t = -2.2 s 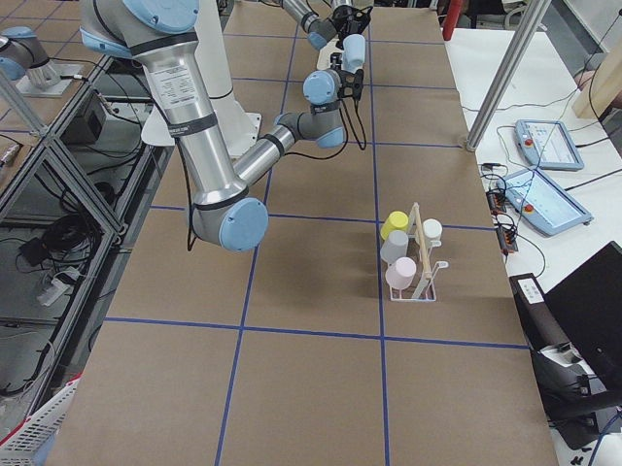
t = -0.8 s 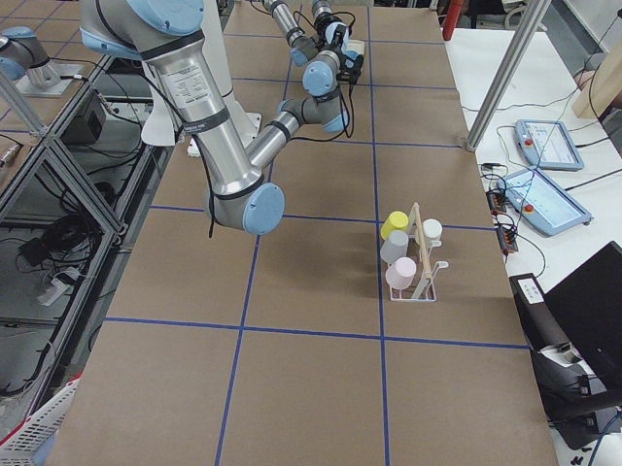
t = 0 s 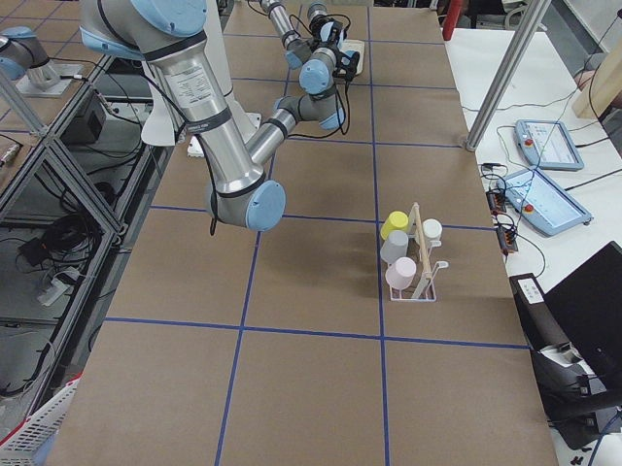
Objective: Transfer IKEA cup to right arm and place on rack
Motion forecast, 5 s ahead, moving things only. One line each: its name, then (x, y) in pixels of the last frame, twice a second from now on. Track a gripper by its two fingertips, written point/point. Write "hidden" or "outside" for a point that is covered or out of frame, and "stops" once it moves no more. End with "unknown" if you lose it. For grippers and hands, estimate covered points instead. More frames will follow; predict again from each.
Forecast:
light blue cup: (330, 34) (329, 33) (334, 36) (351, 47) (366, 56) hidden (445, 163) (447, 187) (450, 211) (453, 234) (447, 239)
robot's left gripper: (326, 44)/(327, 44) (325, 45)/(325, 44) (319, 50)/(330, 35) (326, 52)/(340, 30) (351, 50)/(362, 31) (368, 46)/(376, 33) (382, 31)/(388, 22) (386, 26)/(390, 22) stops
robot's right gripper: (339, 29)/(332, 54) (338, 28)/(331, 51) (337, 30)/(332, 49) (345, 30)/(340, 50) (376, 58)/(375, 79) (414, 98)/(415, 118) (445, 147)/(451, 166) (465, 194)/(473, 214) (464, 215)/(470, 235) (458, 219)/(464, 239) (452, 225)/(458, 246)

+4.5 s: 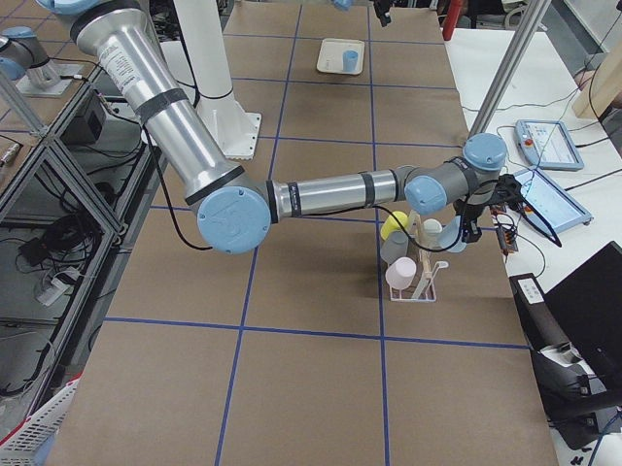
light blue cup: (453, 234) (447, 239) (443, 244) (441, 246) (439, 249) stops
robot's left gripper: (385, 26)/(389, 23) (385, 26)/(389, 23) (385, 26)/(389, 23) (385, 26)/(388, 23) (384, 26)/(388, 23) (382, 29)/(385, 29) (372, 33)/(375, 37) (354, 40)/(356, 47) (349, 44)/(351, 51) (346, 51)/(347, 57) (344, 58)/(344, 58)
robot's right gripper: (458, 219)/(465, 239) (452, 225)/(458, 245) (447, 229)/(452, 249) (444, 229)/(449, 250) (440, 223)/(447, 250) (443, 213)/(450, 240) (442, 205)/(448, 233) (440, 203)/(447, 231) (432, 191)/(438, 218) (424, 184)/(429, 211) (422, 183)/(427, 211)

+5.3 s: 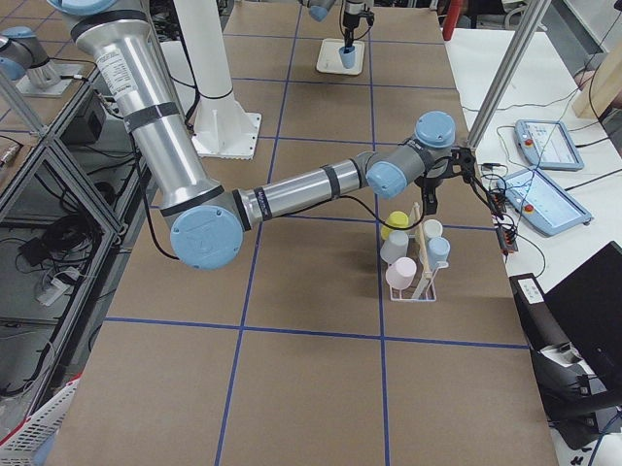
light blue cup: (347, 56) hidden hidden hidden (342, 57) (337, 53) (332, 48) (327, 43) (323, 39) stops
robot's left gripper: (347, 51)/(347, 52) (352, 44)/(352, 44) (344, 50)/(345, 51) (337, 61)/(337, 61) (340, 61)/(340, 61) (337, 63)/(337, 63) (328, 56)/(328, 56) (320, 50)/(321, 49) (315, 44)/(316, 44) stops
robot's right gripper: (422, 183)/(426, 210) (411, 165)/(413, 192) (379, 125)/(377, 150) (353, 96)/(351, 122) (340, 72)/(337, 99) (339, 56)/(336, 83) (339, 47)/(336, 74) (330, 39)/(328, 66) (325, 34)/(323, 61) (322, 29)/(321, 56) (323, 28)/(322, 53)

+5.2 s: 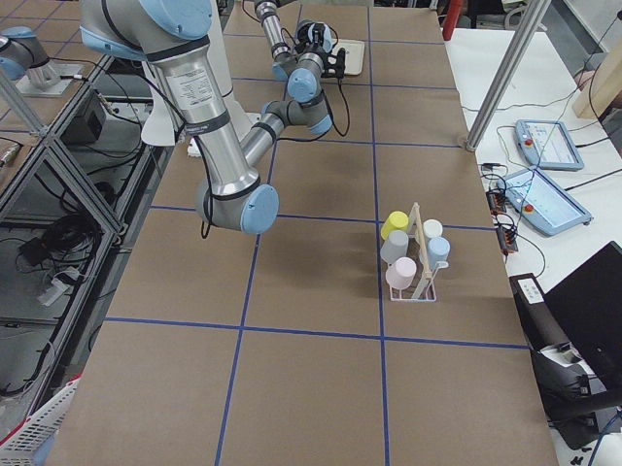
light blue cup: (320, 37) (319, 37) (331, 47) (350, 64) (372, 85) (414, 148) (443, 197) (454, 226) (461, 251) (451, 257) (447, 261)
robot's left gripper: (312, 43)/(313, 42) (309, 46)/(316, 40) (308, 49)/(327, 32) (333, 46)/(347, 25) (356, 52)/(365, 34) (373, 53)/(379, 44) (386, 47)/(389, 45) (392, 33)/(392, 36) (395, 22)/(394, 27) stops
robot's right gripper: (322, 28)/(322, 52) (322, 29)/(321, 49) (323, 28)/(323, 48) (351, 51)/(352, 71) (388, 96)/(390, 117) (421, 134)/(425, 156) (445, 185)/(452, 206) (471, 216)/(479, 238) (466, 233)/(472, 255) (458, 239)/(463, 262) (453, 245)/(459, 267)

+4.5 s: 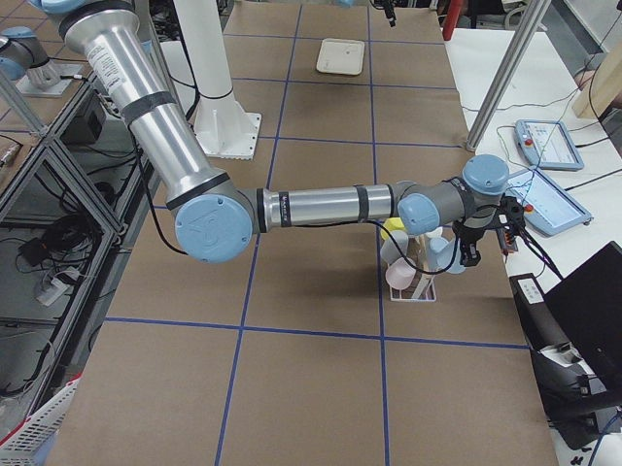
light blue cup: (451, 256) (447, 261) (444, 265) (442, 268) (441, 271) stops
robot's left gripper: (394, 21)/(393, 26) (394, 21)/(393, 26) (394, 20)/(393, 25) (392, 20)/(391, 25) (391, 19)/(390, 25) (393, 4)/(390, 13) outside/(377, 7) outside outside outside outside
robot's right gripper: (458, 239)/(464, 261) (453, 244)/(459, 266) (449, 248)/(455, 270) (445, 248)/(451, 273) (443, 244)/(451, 273) (441, 244)/(449, 273) (427, 260)/(431, 292) (392, 262)/(394, 295) (369, 261)/(370, 294) (361, 264)/(363, 298) (355, 260)/(357, 294)

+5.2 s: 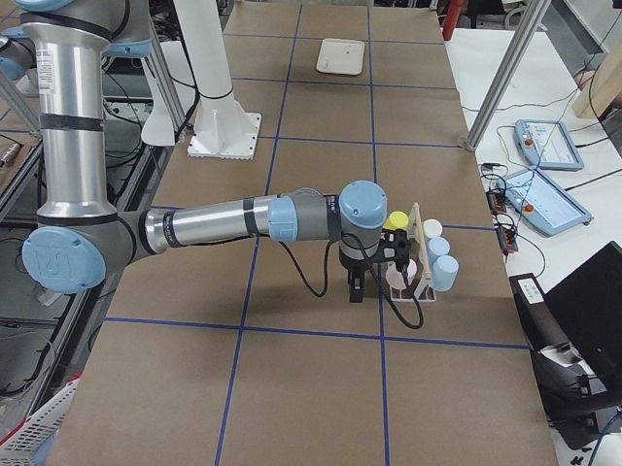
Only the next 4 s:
robot's right gripper: (354, 261)/(355, 295) (353, 268)/(354, 301) (355, 269)/(358, 301) (360, 263)/(364, 295) (360, 257)/(364, 288) (359, 252)/(364, 283) (362, 246)/(367, 277) (361, 248)/(366, 280) (358, 253)/(363, 284)

